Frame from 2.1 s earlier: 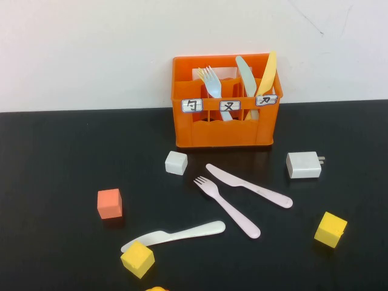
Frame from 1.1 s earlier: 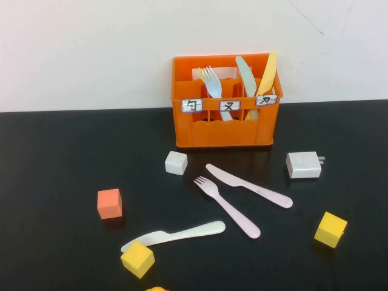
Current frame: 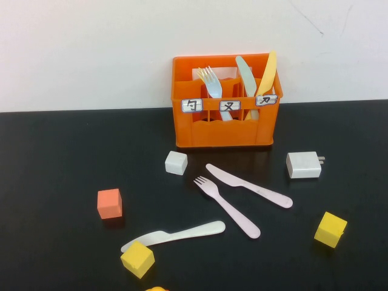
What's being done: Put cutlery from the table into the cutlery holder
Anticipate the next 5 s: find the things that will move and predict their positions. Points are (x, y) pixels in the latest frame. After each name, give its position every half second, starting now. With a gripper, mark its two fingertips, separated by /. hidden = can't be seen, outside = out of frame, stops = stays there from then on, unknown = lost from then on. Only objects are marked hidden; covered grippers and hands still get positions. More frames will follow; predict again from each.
robot's left gripper: outside outside outside outside (19, 233)/(19, 233) (47, 253)/(47, 253) (70, 260)/(70, 260) (82, 259)/(82, 259) (89, 246)/(89, 246) (93, 241)/(93, 241) (94, 242)/(94, 242)
robot's right gripper: outside outside outside outside outside outside (319, 173)/(319, 173) (272, 182)/(272, 182) (247, 185)/(248, 184) (242, 195)/(246, 176) (245, 201)/(248, 183)

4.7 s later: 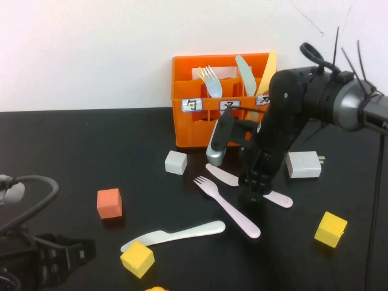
pink plastic knife: (249, 186) (249, 186) (249, 187) (249, 188) (247, 180) (209, 158) (192, 86) (221, 16) (243, 21) (251, 42) (248, 61)
robot's right gripper: (242, 199)/(246, 180) (245, 201)/(249, 182) (246, 194)/(248, 188) (248, 193)/(250, 188) (248, 182)/(250, 178) (209, 167)/(212, 162) (188, 91)/(192, 86) outside (249, 24)/(255, 22) (248, 54)/(254, 52) (242, 62)/(251, 58)

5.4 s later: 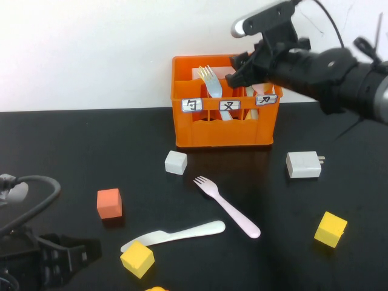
pink plastic fork: (227, 207) (227, 207) (227, 207) (228, 206) (230, 204) (230, 204) (230, 202) (227, 195) (220, 159) (207, 89) (212, 40)
robot's left gripper: (100, 243)/(100, 243) (103, 237)/(103, 237) (129, 246)/(129, 246) (149, 264)/(149, 264) (150, 250)/(150, 250) (152, 252)/(152, 252) (153, 246)/(153, 246) (154, 245)/(154, 245) (154, 245)/(154, 245) (154, 243)/(154, 243) (154, 238)/(154, 238)
robot's right gripper: (232, 61)/(253, 51) (199, 86)/(200, 86) (228, 181)/(228, 181) (225, 214)/(234, 199) (224, 208)/(236, 191) (223, 213)/(233, 196) (227, 207)/(230, 201) (223, 198)/(226, 192) (217, 168)/(221, 162) (204, 84)/(209, 79) (194, 22)/(201, 17)

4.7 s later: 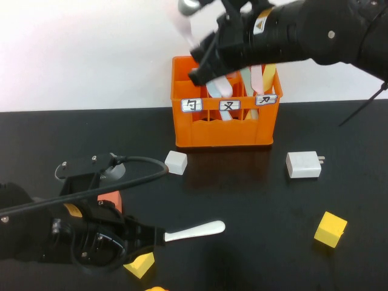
pink plastic fork: (201, 52) (219, 32) (225, 39) (225, 72) (219, 94) stops
white plastic knife: (173, 236) (173, 236) (173, 236) (173, 236) (173, 236) (173, 236) (173, 236) (175, 237) (176, 247) stops
robot's left gripper: (154, 241)/(154, 241) (154, 237)/(154, 237) (154, 236)/(154, 236) (154, 231)/(154, 231) (155, 228)/(155, 228) (170, 246)/(170, 246) (203, 217)/(203, 217) (211, 219)/(211, 219) (218, 267)/(218, 267) (195, 250)/(195, 250) (167, 242)/(187, 241)
robot's right gripper: (195, 51)/(201, 45) (211, 23)/(218, 19) (222, 37)/(229, 35) (220, 56)/(228, 53) (211, 62)/(233, 52) (242, 71)/(243, 71) (269, 112)/(269, 112) (314, 150)/(314, 150) (316, 147)/(316, 147) (316, 139)/(316, 139) (312, 145)/(312, 145)

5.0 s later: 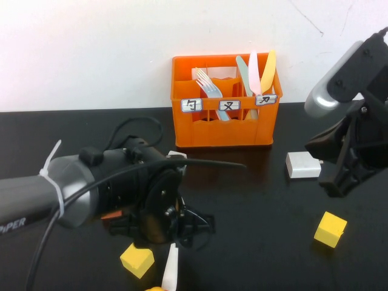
white plastic knife: (175, 245) (175, 245) (165, 244) (170, 240) (192, 169) (220, 97) (245, 52) (255, 45) (263, 47) (268, 94) (270, 95)
robot's left gripper: (167, 242)/(187, 241) (163, 252)/(185, 251) (172, 258)/(178, 258) (176, 252)/(182, 252) (196, 199)/(202, 199) (234, 87)/(240, 86) (253, 38)/(259, 37) (272, 36)/(278, 36) (272, 52)/(277, 53) (268, 53)/(287, 55) (248, 10)/(249, 10)
robot's right gripper: (312, 145)/(312, 145) (311, 144)/(311, 144) (307, 131)/(307, 131) (306, 129)/(306, 129) (306, 129)/(306, 129) (321, 116)/(321, 116) (337, 100)/(337, 100) (337, 94)/(337, 94) (339, 93)/(339, 93) (340, 93)/(340, 93) (341, 80)/(341, 80)

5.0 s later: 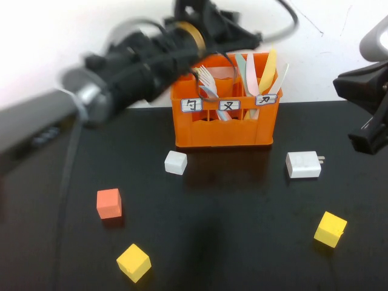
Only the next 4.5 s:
robot's left gripper: (248, 10)/(249, 10) outside (75, 92)/(75, 92) (19, 197)/(19, 197) (30, 246)/(30, 246) (30, 245)/(30, 245) (30, 245)/(30, 245) outside outside outside
robot's right gripper: (341, 80)/(341, 80) (365, 78)/(365, 78) outside outside outside outside outside stops

